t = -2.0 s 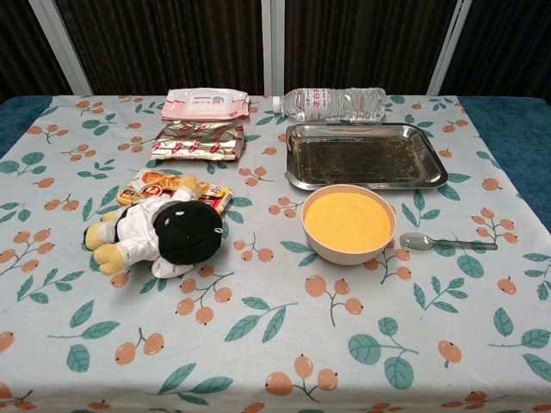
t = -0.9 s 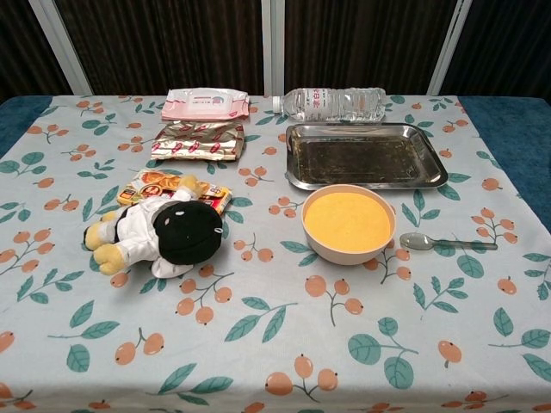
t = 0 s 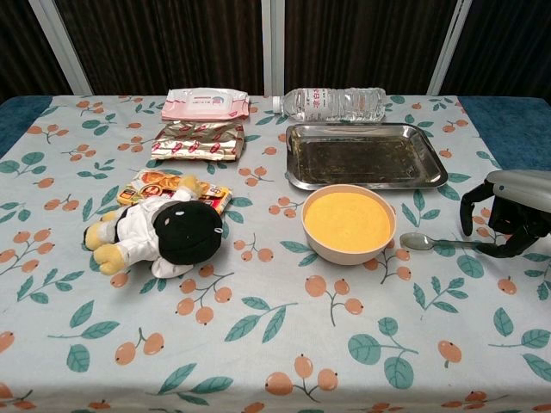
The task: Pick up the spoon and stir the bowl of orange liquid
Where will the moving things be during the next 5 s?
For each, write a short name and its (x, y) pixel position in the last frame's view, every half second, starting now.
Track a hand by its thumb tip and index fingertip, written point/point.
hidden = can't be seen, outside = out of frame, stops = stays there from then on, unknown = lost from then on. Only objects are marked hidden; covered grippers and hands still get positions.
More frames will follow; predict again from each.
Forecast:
translucent plastic spoon: (444, 244) (444, 244) (451, 236) (454, 215) (397, 190) (357, 205) (358, 205) (358, 205) (358, 205) (359, 206) (362, 196)
five-fingered robot hand: (478, 247)/(467, 234) (467, 249)/(457, 237) (467, 240)/(461, 231) (470, 213)/(463, 205) (415, 187)/(405, 178) (379, 194)/(362, 181) (385, 194)/(366, 178) (383, 205)/(369, 194) (379, 205)/(369, 197) (376, 205)/(368, 197) (377, 186)/(369, 182)

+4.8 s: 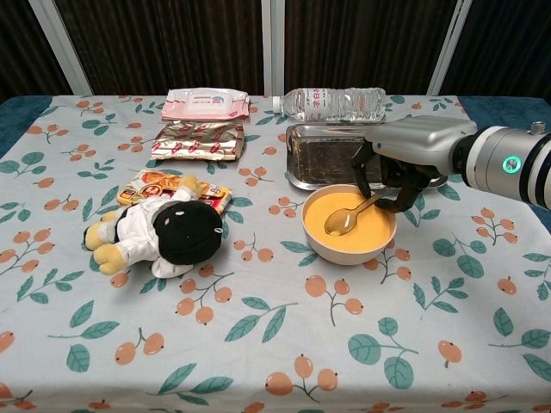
translucent plastic spoon: (359, 208) (367, 177) (364, 182) (357, 192) (365, 184) (366, 181) (361, 195) (362, 195) (365, 185) (362, 186) (356, 164)
five-fingered robot hand: (375, 202)/(368, 196) (380, 161)/(371, 160) (375, 167)/(363, 167) (368, 178)/(357, 177) (378, 167)/(368, 166) (377, 163)/(367, 163) (370, 181)/(359, 181) (374, 181)/(364, 180) (379, 169)/(369, 167) (371, 169)/(360, 167) (366, 145)/(354, 143)

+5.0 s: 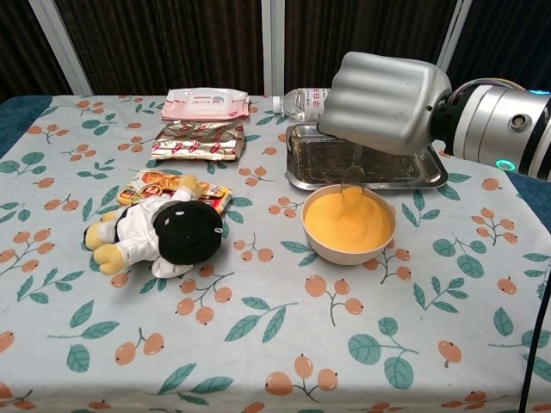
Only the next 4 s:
translucent plastic spoon: (356, 164) (348, 179) (343, 165) (350, 164) (348, 169) (351, 150) (365, 137) (357, 145) (358, 156)
five-fingered robot hand: (366, 145)/(354, 143) (357, 162)/(345, 160) (353, 148)/(341, 146) (360, 147)/(347, 144) (357, 153)/(345, 150) (365, 132)/(355, 128) (383, 128)/(376, 122) (376, 140)/(370, 134) (387, 150)/(376, 131)

